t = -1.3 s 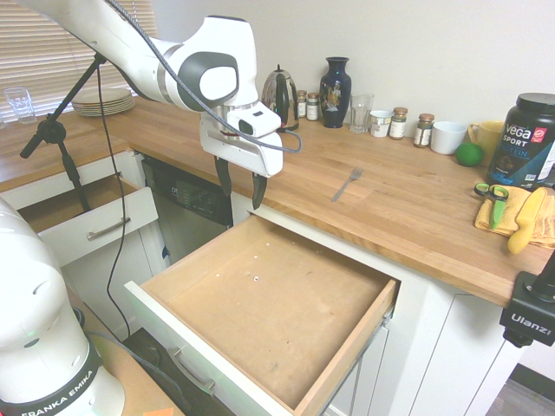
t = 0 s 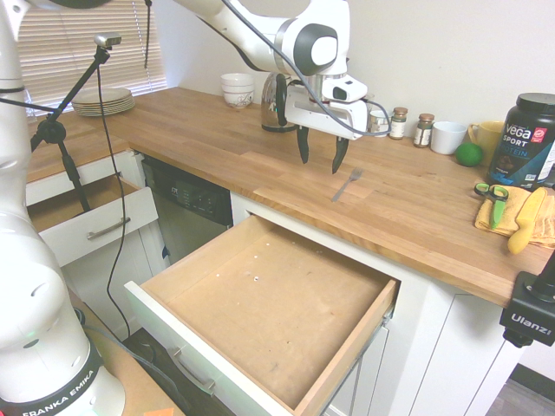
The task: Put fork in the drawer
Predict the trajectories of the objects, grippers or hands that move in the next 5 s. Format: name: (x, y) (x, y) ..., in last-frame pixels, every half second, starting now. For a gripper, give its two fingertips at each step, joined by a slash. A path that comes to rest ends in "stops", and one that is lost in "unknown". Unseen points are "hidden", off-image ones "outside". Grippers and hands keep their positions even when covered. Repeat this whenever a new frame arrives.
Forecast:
metal fork: (348, 184) (348, 184) (348, 184) (348, 184) (348, 184) (348, 184) (349, 182) (350, 179) (351, 177) (344, 163) (333, 155)
gripper: (336, 170)/(310, 160) (350, 173)/(325, 163) (360, 177)/(334, 169) (365, 184)/(339, 176) (366, 186)/(341, 177) (362, 183)/(345, 178) (359, 182)/(349, 179) (354, 180)/(353, 180) (355, 170)/(355, 170) (354, 152)/(354, 152) (338, 147)/(338, 147)

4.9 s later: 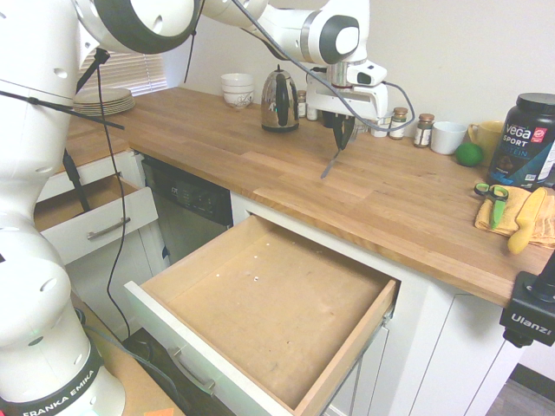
metal fork: (339, 153) (311, 166) (281, 194) (267, 204) (259, 207) (250, 223) (254, 243) (260, 273) (265, 283) stops
gripper: (342, 146)/(342, 146) (315, 160)/(315, 160) (281, 196)/(281, 196) (275, 194)/(275, 194) (265, 203)/(265, 203) (256, 215)/(256, 215) (262, 238)/(262, 238) (266, 265)/(266, 265) (270, 276)/(270, 276) stops

